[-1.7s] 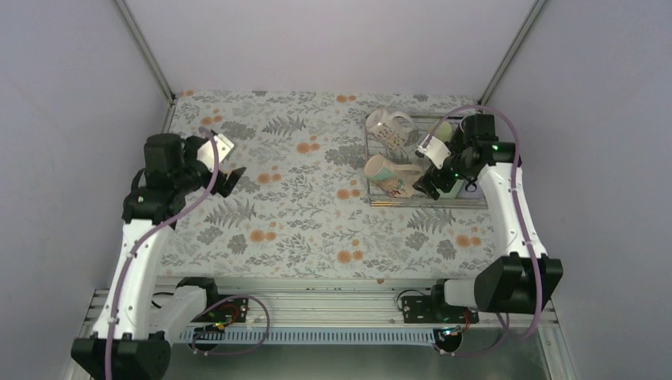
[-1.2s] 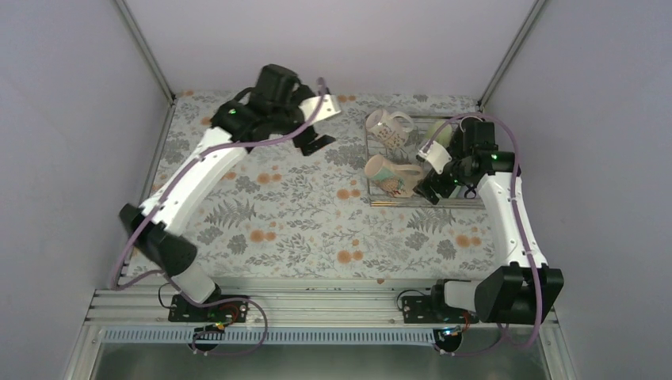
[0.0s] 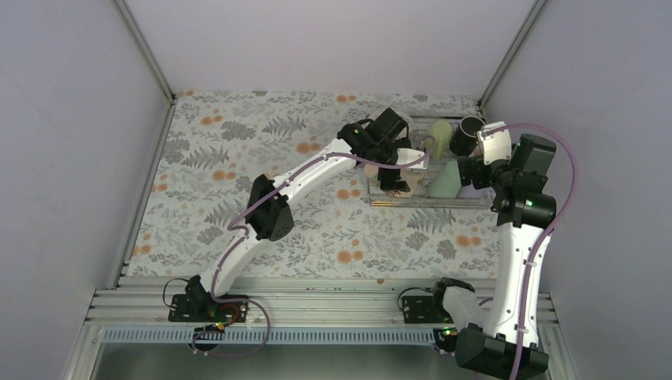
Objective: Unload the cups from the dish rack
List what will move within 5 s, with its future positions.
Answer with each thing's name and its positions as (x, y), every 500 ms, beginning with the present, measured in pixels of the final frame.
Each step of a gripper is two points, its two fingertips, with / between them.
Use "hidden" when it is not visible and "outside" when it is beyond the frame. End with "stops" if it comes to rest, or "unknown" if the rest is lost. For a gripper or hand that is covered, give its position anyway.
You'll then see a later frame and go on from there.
beige patterned mug: (392, 176) (392, 176) (391, 175) (385, 167) (385, 150) (385, 146) (390, 138) (386, 121) (381, 110) (372, 94) (318, 121)
robot's left gripper: (412, 160)/(408, 191) (411, 164)/(410, 180) (411, 167)/(411, 173) (404, 157)/(405, 163) (399, 124)/(400, 131) (399, 125)/(401, 132) (402, 117)/(404, 124) (393, 98)/(395, 105) (381, 86)/(384, 92) (360, 64)/(376, 102) (238, 28)/(275, 68)
robot's right gripper: (461, 158)/(502, 148) (456, 162)/(493, 153) (453, 163)/(489, 153) (427, 176)/(457, 158) (408, 193)/(421, 165) (409, 183)/(414, 155) (399, 165)/(400, 141) (389, 140)/(388, 124) (376, 127)/(375, 124) (371, 117)/(372, 115) (330, 130)/(331, 127)

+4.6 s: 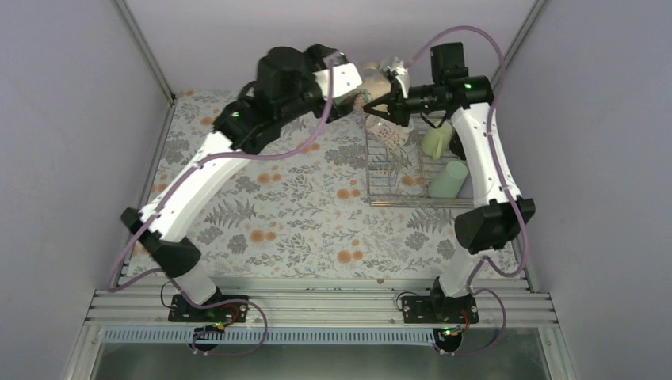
beige patterned mug: (370, 88) (302, 130) hidden hidden (284, 185) stops
robot's left gripper: (335, 51)/(356, 93) (212, 38)/(250, 75) (159, 72)/(198, 103) (151, 78)/(190, 109) (156, 80)/(194, 111) (161, 86)/(198, 117) (180, 91)/(215, 122) (211, 97)/(242, 129) (259, 98)/(282, 132) (282, 102)/(302, 136) (281, 102)/(301, 135)
robot's right gripper: (364, 109)/(365, 106) (307, 142)/(307, 139) (269, 186)/(268, 183) (292, 200)/(291, 196) (299, 202)/(298, 198) (291, 193)/(286, 173) (345, 112)/(359, 87) (397, 105)/(411, 90) (408, 113)/(419, 102) (406, 126)/(412, 116) (406, 124)/(412, 114)

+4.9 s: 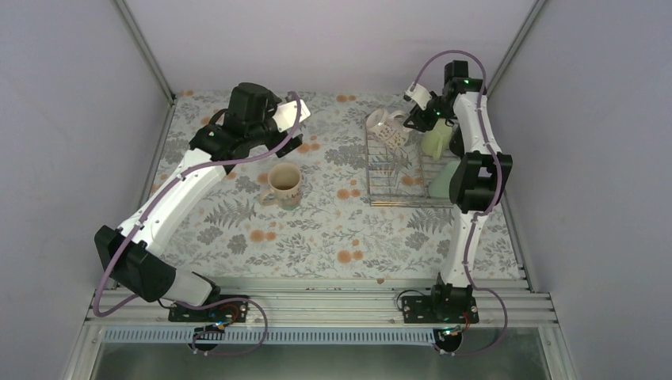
white floral mug with orange interior: (390, 128) (390, 128) (391, 135) (392, 141) (388, 149) (382, 157) (382, 162) (379, 162) (376, 159) stops
lime green mug: (437, 139) (437, 139) (440, 146) (444, 150) (443, 151) stops
wire dish rack: (428, 161) (428, 161) (439, 170) (444, 175) stops
mint green cup: (448, 180) (448, 180) (462, 188) (470, 193) stops
robot's left gripper: (281, 102)/(301, 135) (281, 105)/(301, 138) (283, 107)/(302, 141) (302, 111)/(318, 145) (304, 112)/(320, 146) (320, 103)/(334, 139) (369, 102)/(378, 134) (381, 115)/(386, 145) (390, 123)/(393, 151) (395, 127)/(396, 144) (399, 132)/(400, 144)
robot's right gripper: (406, 125)/(412, 114) (407, 124)/(409, 120) (409, 129)/(410, 126) (415, 129)/(416, 125) (411, 139)/(412, 135) (401, 149)/(403, 145) (403, 157)/(404, 154) (400, 152)/(402, 149) (395, 148)/(398, 144) stops

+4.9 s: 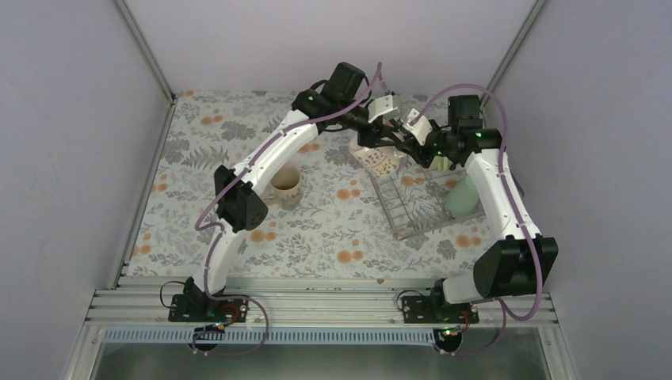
white floral mug with orange interior: (376, 157) (374, 157) (377, 160) (380, 163) (380, 163) (373, 160) (365, 140) (327, 104) (325, 108) (334, 116) (338, 118)
robot's left gripper: (399, 131)/(400, 144) (397, 136)/(398, 143) (395, 136)/(396, 148) (396, 142)/(397, 147) (397, 142)/(398, 148) (391, 143)/(392, 148) (381, 118)/(382, 125) (337, 80)/(340, 86) (325, 84)/(329, 90) (332, 93)/(335, 99) (335, 94)/(338, 100)
robot's right gripper: (397, 146)/(399, 142) (395, 147)/(397, 143) (398, 145)/(401, 141) (399, 148)/(402, 144) (398, 150)/(405, 140) (397, 151)/(410, 131) (389, 177)/(399, 157) (379, 172)/(384, 153) (371, 147)/(370, 131) (357, 143)/(354, 127) (349, 138)/(347, 130)

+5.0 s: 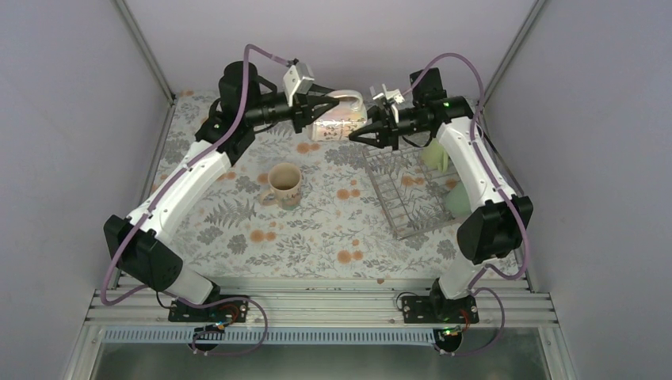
white floral mug with orange interior: (338, 118) (340, 118) (336, 136) (328, 165) (318, 203) (321, 201) stops
robot's left gripper: (335, 94)/(338, 100) (337, 93)/(339, 101) (318, 76)/(332, 111) (247, 57)/(277, 92) (218, 77)/(250, 106) (218, 79)/(250, 107) (220, 87)/(252, 114) (227, 87)/(258, 115) (271, 90)/(297, 122) (280, 94)/(305, 125) (282, 101)/(306, 132)
robot's right gripper: (349, 137)/(347, 130) (349, 138)/(349, 136) (353, 143)/(353, 141) (336, 188)/(336, 186) (334, 220)/(333, 217) (336, 218)/(336, 216) (329, 211)/(328, 200) (337, 191)/(339, 174) (395, 151)/(409, 132) (429, 146)/(438, 141) (444, 149)/(454, 147)

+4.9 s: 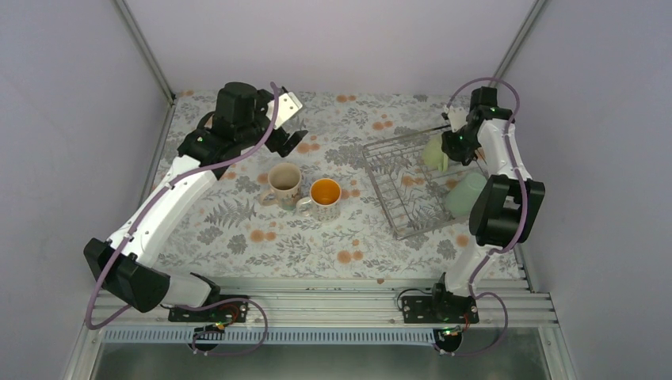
lime green mug: (438, 151) (437, 151) (438, 150) (439, 129) (429, 84) (403, 83) (381, 86) (367, 87) (361, 88) stops
robot's left gripper: (282, 101)/(306, 132) (284, 106)/(307, 137) (285, 107)/(308, 138) (299, 97)/(321, 129) (329, 91)/(342, 120) (336, 81)/(343, 110) (344, 80)/(350, 107) (350, 84)/(352, 108) (352, 89)/(352, 102) (352, 97)/(352, 98) (351, 95)/(351, 97)
robot's right gripper: (443, 149)/(454, 147) (440, 159)/(450, 156) (442, 162)/(446, 161) (444, 151)/(447, 150) (437, 100)/(441, 98) (410, 100)/(412, 99) (387, 106)/(388, 104) (375, 107)/(376, 105) (371, 109)/(371, 107) (370, 105)/(370, 102) (369, 109)/(370, 96)

